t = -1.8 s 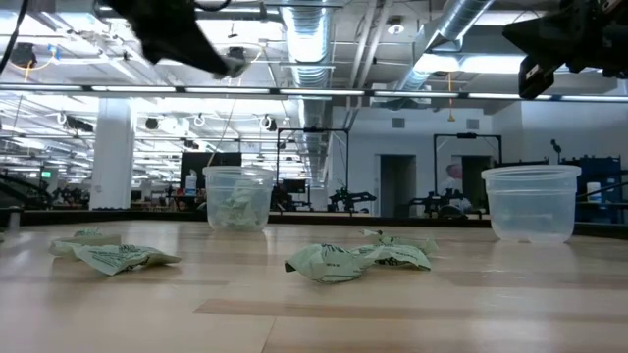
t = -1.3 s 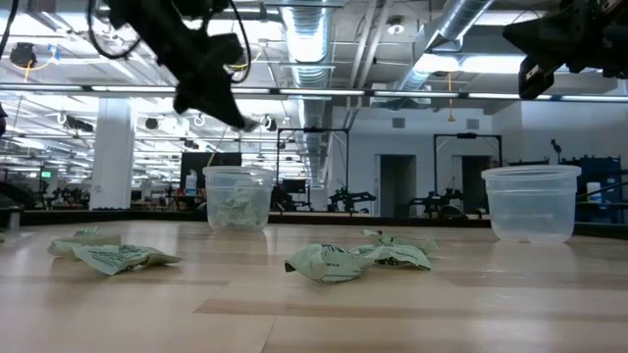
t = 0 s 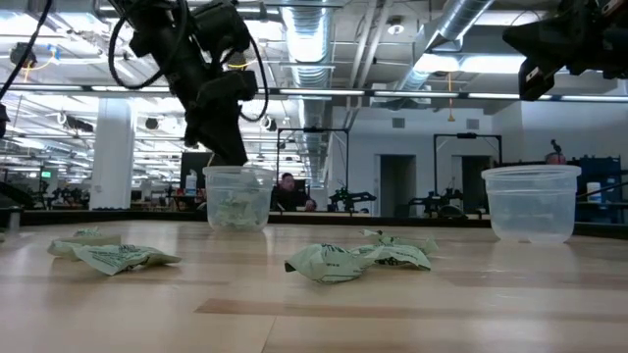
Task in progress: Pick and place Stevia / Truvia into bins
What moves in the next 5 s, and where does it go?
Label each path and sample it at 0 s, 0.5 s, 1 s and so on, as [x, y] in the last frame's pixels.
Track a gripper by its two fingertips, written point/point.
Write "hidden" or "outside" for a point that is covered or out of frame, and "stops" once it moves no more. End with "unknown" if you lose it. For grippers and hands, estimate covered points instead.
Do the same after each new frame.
green sweetener packet: [88, 239] [88, 239] [88, 239] [92, 237] [98, 233] [104, 228] [104, 227] [183, 149] [218, 102] [237, 126] [238, 145]
robot's left gripper: [242, 165]/[246, 162] [230, 98]/[229, 88] [167, 156]/[152, 149] [121, 188]/[97, 179] [108, 233]/[72, 234] [117, 251]/[86, 256] [119, 249]/[113, 250] [182, 178]/[182, 178] [235, 91]/[235, 92] [257, 130]/[257, 130] [249, 151]/[249, 151]
robot's right gripper: [503, 37]/[503, 37] [503, 37]/[503, 37] [503, 38]/[503, 38] [503, 42]/[503, 42] [503, 47]/[503, 47] [503, 54]/[503, 54] [504, 65]/[504, 65] stops

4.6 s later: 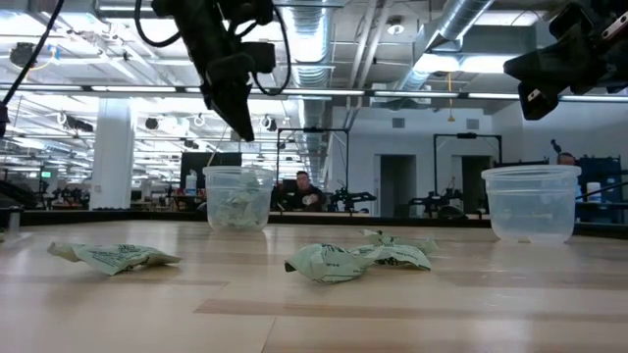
green sweetener packet: [240, 133] [238, 147] [237, 166] [237, 185] stops
robot's left gripper: [251, 138]/[251, 138] [245, 157]/[245, 157] [245, 161]/[246, 161] [251, 149]/[252, 143] [153, 135]/[152, 131] [19, 183]/[19, 179] outside outside outside outside outside

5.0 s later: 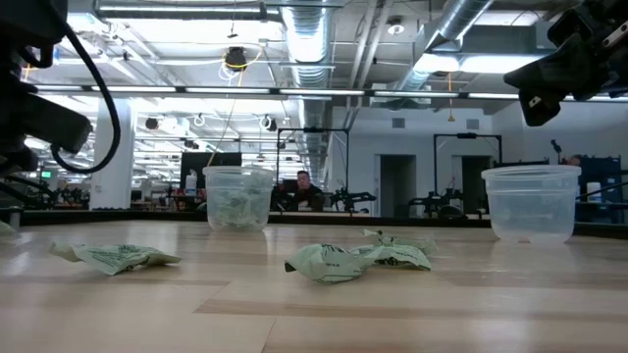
green sweetener packet: [3, 229] [143, 146] [234, 124] [243, 154] [251, 171] [252, 179] stops
robot's left gripper: outside [134, 161]/[134, 161] [228, 134]/[228, 134] [237, 163]/[237, 163] [239, 171]/[241, 170] [217, 152]/[221, 144] [23, 135]/[21, 131] outside outside outside outside

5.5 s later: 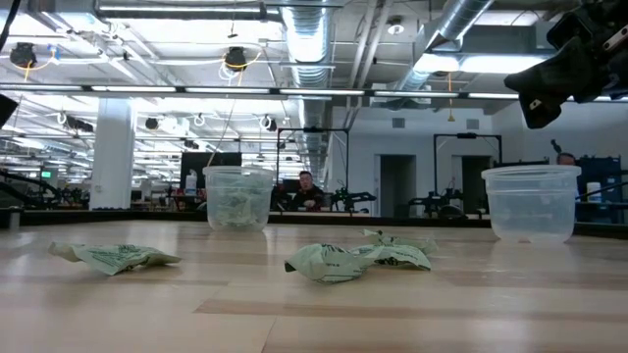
green sweetener packet: hidden hidden hidden [89, 152] [204, 132] [240, 138] [235, 159] [235, 178] stops
robot's left gripper: outside outside outside [84, 164]/[84, 164] [221, 129]/[221, 129] [220, 158]/[220, 158] [238, 149]/[239, 148] [256, 134]/[259, 127] [243, 41]/[243, 41] [235, 65]/[235, 65] [210, 22]/[210, 22]

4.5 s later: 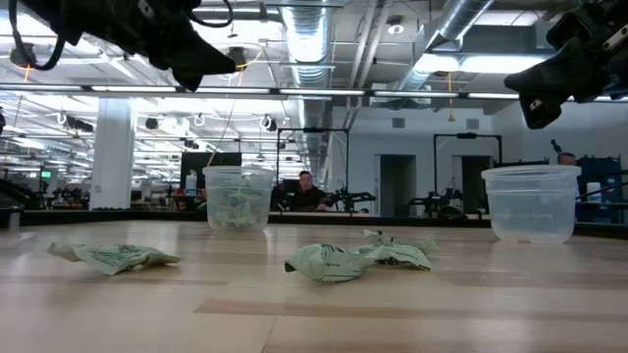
robot's left gripper: [235, 65]/[235, 65] [210, 22]/[210, 22] [190, 18]/[190, 18] [188, 29]/[188, 29] [184, 53]/[184, 53] [173, 75]/[173, 75] [165, 87]/[165, 87] stops
robot's right gripper: [507, 84]/[507, 84] [505, 75]/[505, 75] [509, 2]/[509, 2] outside outside [426, 5]/[412, 26] [431, 140]/[416, 147] [417, 226]/[405, 223] [433, 225]/[416, 227] [420, 225]/[401, 229] [408, 251]/[392, 248]

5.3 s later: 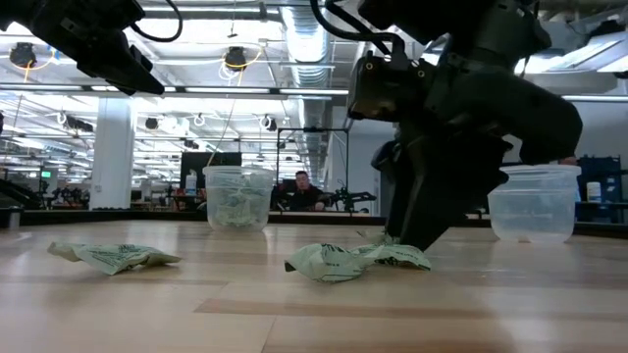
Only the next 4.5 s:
green sweetener packet: [391, 241] [386, 236] [327, 112] [280, 82] [246, 119] [237, 170] [240, 176] stops
robot's right gripper: [409, 264]/[394, 259] [399, 259]/[397, 258] [322, 133]/[322, 133] [282, 64]/[282, 65] [240, 118]/[241, 120] [243, 127]/[244, 133] [307, 82]/[301, 95] [439, 140]/[417, 149] [420, 209]/[399, 217] [397, 220]/[376, 225]

